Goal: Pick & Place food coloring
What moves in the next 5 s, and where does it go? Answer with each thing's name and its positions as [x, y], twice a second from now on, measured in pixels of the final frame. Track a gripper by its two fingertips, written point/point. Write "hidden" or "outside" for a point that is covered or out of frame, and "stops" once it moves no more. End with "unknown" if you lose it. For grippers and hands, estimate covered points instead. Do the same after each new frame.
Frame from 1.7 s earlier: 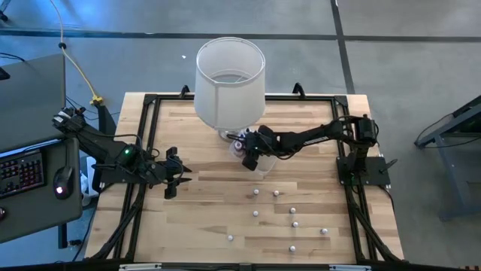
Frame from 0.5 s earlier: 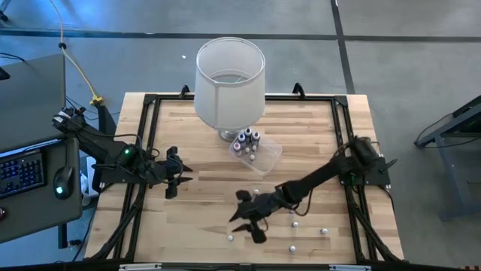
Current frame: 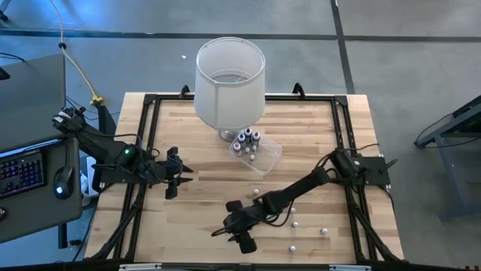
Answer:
robot's left gripper: [193, 172]/[193, 179] [193, 172]/[193, 179] [193, 172]/[193, 179] [193, 172]/[193, 179] [193, 173]/[193, 180] [194, 173]/[194, 180] [194, 173]/[194, 180] [205, 171]/[206, 178] [238, 180]/[239, 186] [256, 187]/[256, 193] [257, 188]/[257, 194]
robot's right gripper: [229, 240]/[226, 232] [229, 240]/[226, 233] [224, 230]/[223, 228] [234, 167]/[235, 163] [238, 157]/[239, 154] [241, 157]/[242, 153] [238, 158]/[240, 152] [254, 167]/[255, 159] [270, 176]/[271, 169] stops

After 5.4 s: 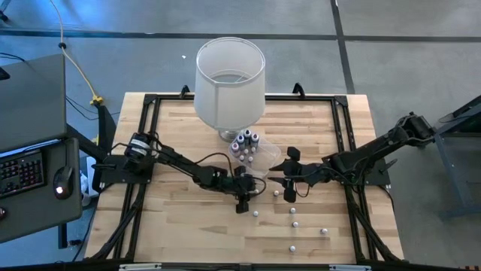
small white-capped food coloring bottle: [256, 192] hidden hidden hidden hidden hidden hidden hidden hidden hidden [256, 172]
robot's left gripper: [256, 188]/[256, 194] [259, 188]/[259, 194] [258, 190]/[258, 191] [254, 179]/[254, 180] [253, 157]/[253, 158] [249, 156]/[249, 157] [248, 158]/[248, 159] [248, 160]/[249, 161] [247, 159]/[249, 162] [251, 162]/[253, 166] [239, 162]/[240, 167]
robot's right gripper: [268, 178]/[269, 170] [268, 178]/[269, 171] [268, 178]/[269, 171] [268, 179]/[269, 172] [269, 180]/[269, 173] [269, 181]/[269, 173] [269, 181]/[269, 173] [269, 181]/[269, 173] [269, 181]/[269, 173] [269, 181]/[269, 173] [275, 187]/[276, 180]

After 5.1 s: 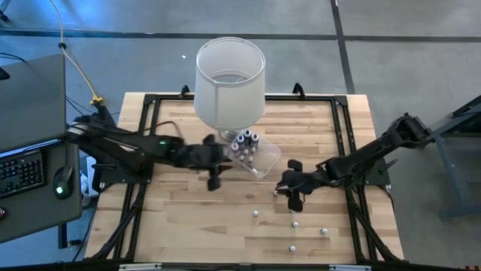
small white-capped food coloring bottle: [256, 172] [256, 172] [256, 172] hidden hidden hidden hidden [259, 161] stops
small white-capped food coloring bottle: [276, 193] [276, 193] [273, 191] [250, 165] hidden hidden hidden [258, 148] stops
robot's left gripper: [233, 162]/[234, 167] [214, 176]/[214, 182] [210, 180]/[210, 186] stops
robot's right gripper: [277, 192]/[277, 185] [275, 195]/[275, 189] [273, 194]/[273, 191] [248, 168]/[249, 165] [259, 149]/[260, 147] [256, 150]/[259, 146] [258, 153]/[260, 148] [258, 197]/[258, 190] [253, 217]/[252, 210] [252, 213]/[252, 210] [251, 164]/[252, 162]

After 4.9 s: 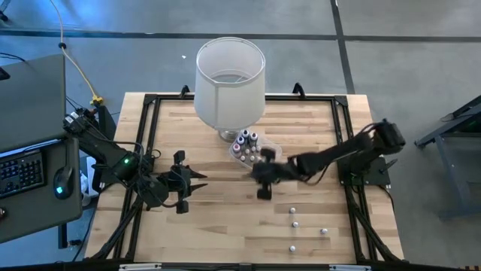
robot's right gripper: [248, 179]/[248, 176] [259, 150]/[260, 148] [259, 151]/[261, 147] [259, 160]/[260, 154] [290, 206]/[291, 199] [290, 212]/[292, 206] [291, 210]/[292, 206] [255, 174]/[256, 170] [263, 153]/[264, 151] stops

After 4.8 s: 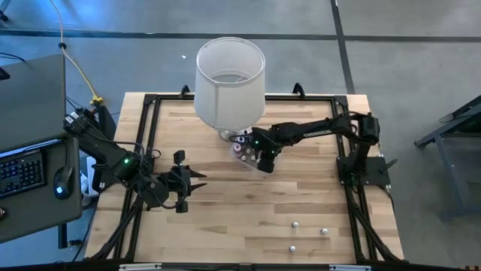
robot's right gripper: [264, 157]/[265, 154] [263, 155]/[264, 148] [265, 154]/[267, 146] [292, 211]/[293, 203] [295, 224]/[297, 217] [297, 218]/[298, 215] [266, 176]/[266, 172] [269, 159]/[270, 156] [270, 162]/[271, 156] [280, 165]/[281, 161] [310, 216]/[312, 209]

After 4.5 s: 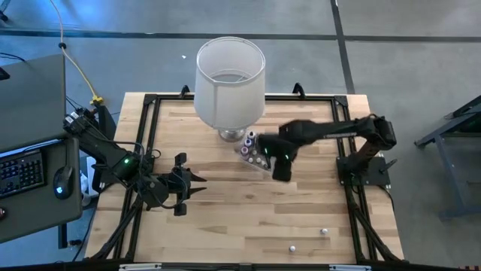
small white-capped food coloring bottle: [324, 231] hidden hidden hidden hidden hidden hidden hidden hidden [273, 155] [273, 155]
robot's left gripper: [207, 181]/[207, 187] [208, 183]/[208, 189] [213, 188]/[214, 194] [215, 189]/[215, 195] [215, 187]/[215, 193] [215, 187]/[215, 193] [214, 188]/[214, 194] stops
robot's right gripper: [280, 165]/[281, 161] [310, 216]/[312, 209] [325, 233]/[327, 224] [324, 230]/[326, 223] [310, 225]/[311, 221] [280, 161]/[280, 158] [274, 155]/[275, 152] [272, 158]/[273, 153] [281, 160]/[282, 153] [282, 206]/[283, 198] [291, 246]/[292, 236]

